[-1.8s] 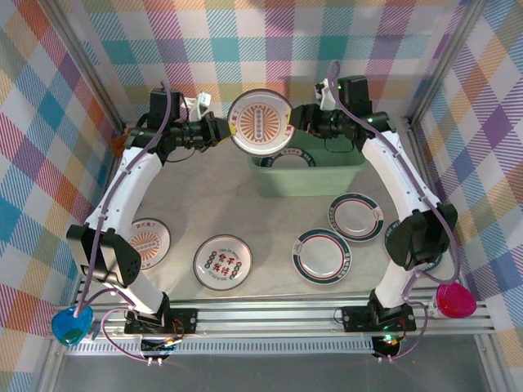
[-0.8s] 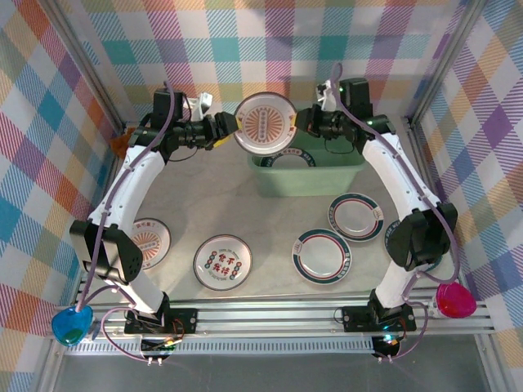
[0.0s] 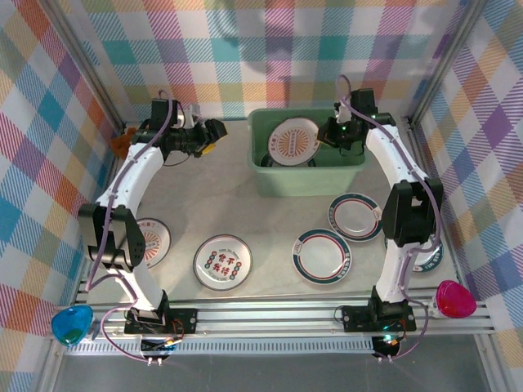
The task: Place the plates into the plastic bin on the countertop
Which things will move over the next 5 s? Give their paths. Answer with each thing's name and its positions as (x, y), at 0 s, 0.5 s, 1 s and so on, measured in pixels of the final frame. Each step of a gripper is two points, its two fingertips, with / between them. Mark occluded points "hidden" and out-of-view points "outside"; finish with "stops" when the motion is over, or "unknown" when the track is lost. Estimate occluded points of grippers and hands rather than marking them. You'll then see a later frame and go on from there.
white plate with orange sunburst: (294, 141) (290, 151) (285, 161) (286, 164) stops
white plate with red characters: (222, 262) (222, 262) (222, 262) (222, 262) (222, 262) (222, 262) (222, 263) (221, 263) (227, 260) (236, 256) (237, 241)
robot's left gripper: (215, 144)/(227, 133) (214, 151)/(226, 141) (212, 159)/(225, 149) (198, 177)/(214, 169) (194, 227)/(210, 221) (200, 249)/(217, 244) (196, 251)/(215, 249) (194, 248)/(212, 246) (200, 256)/(212, 254) (210, 256)/(215, 255) (211, 242)/(213, 242)
robot's right gripper: (318, 138)/(319, 138) (310, 154)/(310, 154) (305, 157)/(305, 157) (301, 151)/(315, 158) (301, 134)/(320, 141) (301, 158)/(321, 162) (300, 168)/(319, 171) (298, 171)/(317, 173) (299, 172)/(317, 174) (300, 173)/(319, 175) (302, 170)/(323, 173)

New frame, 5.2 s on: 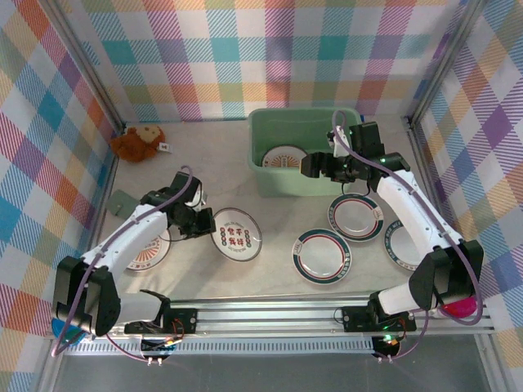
white plate with red characters: (236, 234) (219, 178) (229, 137) (244, 125) (250, 126) (264, 119) (295, 103) (293, 121) (295, 136) (288, 154) (286, 163)
robot's left gripper: (212, 231)/(213, 231) (188, 184)/(188, 183) (200, 142)/(200, 142) (216, 133)/(216, 133) (221, 135)/(221, 135) (218, 133)/(227, 125) (222, 139)/(234, 130) (229, 134)/(240, 127) (225, 125)/(236, 118) (225, 126)/(235, 119) (225, 136)/(236, 129)
robot's right gripper: (302, 168)/(322, 171) (293, 149)/(308, 153) (281, 131)/(290, 135) (276, 131)/(282, 135) (278, 128)/(279, 129) (283, 125)/(283, 126) (318, 106)/(319, 107) (317, 122)/(317, 122) (317, 135)/(318, 135) (308, 154)/(309, 154) (306, 161)/(306, 161)

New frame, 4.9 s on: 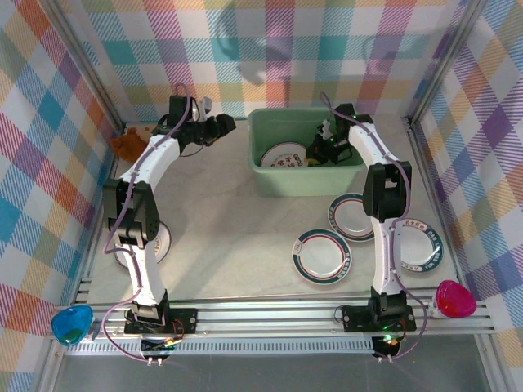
white plate with orange sunburst: (142, 244) (142, 244) (142, 244) (142, 244) (142, 244) (143, 244) (144, 243) (147, 236) (175, 192) (202, 160) (218, 149)
robot's left gripper: (225, 134)/(236, 126) (218, 136)/(230, 128) (174, 173)/(189, 161) (161, 215)/(178, 206) (160, 225)/(177, 219) (158, 236)/(174, 232) (164, 236)/(171, 234) (167, 230)/(170, 229) (179, 188)/(181, 187) (201, 144)/(201, 144) (212, 141)/(212, 140)
robot's right gripper: (306, 160)/(307, 161) (302, 159)/(315, 167) (309, 139)/(331, 148) (312, 147)/(337, 156) (311, 148)/(335, 158) (309, 148)/(333, 158) (309, 148)/(332, 157) (309, 147)/(332, 157) (302, 150)/(321, 154) (251, 180)/(259, 170) (231, 175)/(241, 163)

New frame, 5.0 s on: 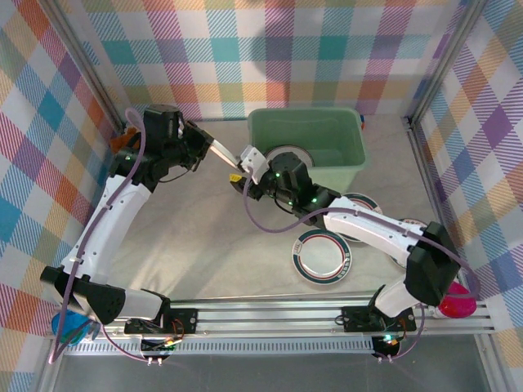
white plate with red characters: (288, 166) (288, 166) (288, 166) (288, 166) (288, 166) (288, 166) (286, 165) (279, 163) (271, 163) (259, 176) (250, 189)
white plate with orange sunburst: (218, 149) (219, 149) (220, 155) (223, 148) (282, 113) (298, 120) (297, 134) (297, 131) (296, 130) (284, 134) (271, 142)
green plastic bin: (307, 151) (307, 151) (307, 151) (307, 151) (307, 151) (307, 151) (305, 150) (297, 148) (289, 147) (277, 162) (268, 177)
robot's left gripper: (212, 141)/(212, 141) (211, 139)/(211, 139) (211, 140)/(212, 137) (205, 140)/(215, 123) (211, 122)/(227, 109) (237, 140)/(252, 133) (252, 152)/(263, 148) (249, 149)/(254, 148) (236, 150)/(240, 148) (220, 165)/(224, 164) (212, 180)/(215, 180)
robot's right gripper: (232, 176)/(241, 163) (234, 164)/(240, 158) (236, 160)/(237, 159) (246, 156)/(246, 156) (304, 119)/(304, 119) (323, 131)/(323, 131) (322, 142)/(322, 142) (322, 143)/(322, 143) (318, 136)/(318, 136) (313, 137)/(313, 137) (296, 148)/(296, 148)

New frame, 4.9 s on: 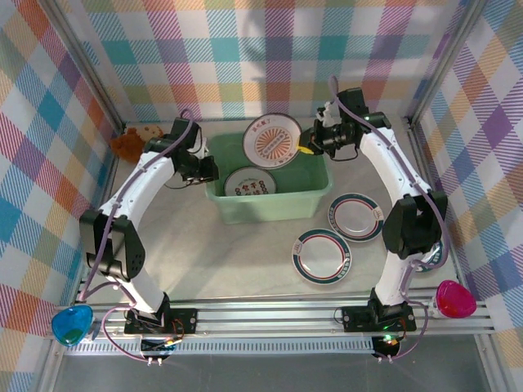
white plate with orange sunburst: (272, 140) (265, 151) (262, 156) (254, 174) (249, 189) (249, 193) stops
robot's left gripper: (212, 178)/(215, 178) (210, 185)/(213, 184) (206, 187)/(218, 185) (198, 176)/(215, 171) (197, 166)/(214, 161) (196, 165)/(213, 160) (196, 164)/(214, 159) (197, 165)/(214, 159) (195, 164)/(213, 158) (190, 154)/(208, 149) (191, 156)/(209, 151)
robot's right gripper: (298, 146)/(298, 146) (291, 154)/(291, 154) (287, 159)/(287, 159) (279, 174)/(279, 175) (272, 192)/(272, 192) (266, 190)/(275, 195) (254, 190)/(271, 196) (257, 190)/(280, 195) (258, 166)/(282, 169) (340, 178)/(359, 192) (359, 226)/(372, 241)

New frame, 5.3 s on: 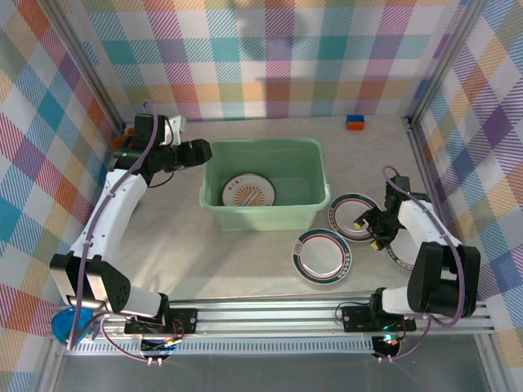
plate with green and red rim: (355, 217) (355, 216) (355, 216) (353, 212) (361, 189) (351, 139) (293, 107) (247, 140) (248, 173) (250, 187) (249, 189)
robot's left gripper: (191, 157)/(209, 151) (191, 159)/(209, 154) (190, 159)/(208, 154) (189, 158)/(207, 153) (189, 158)/(208, 153) (191, 154)/(209, 149) (185, 147)/(202, 140) (184, 136)/(200, 128) (183, 137)/(199, 129) (184, 141)/(200, 132) (184, 143)/(200, 135)
robot's right gripper: (359, 228)/(371, 242) (360, 229)/(371, 241) (363, 230)/(371, 238) (369, 227)/(371, 230) (375, 209)/(376, 210) (389, 152)/(389, 152) (307, 104)/(307, 104) (267, 150)/(267, 150) (272, 175)/(272, 175) (274, 186)/(274, 186) (271, 186)/(271, 186)

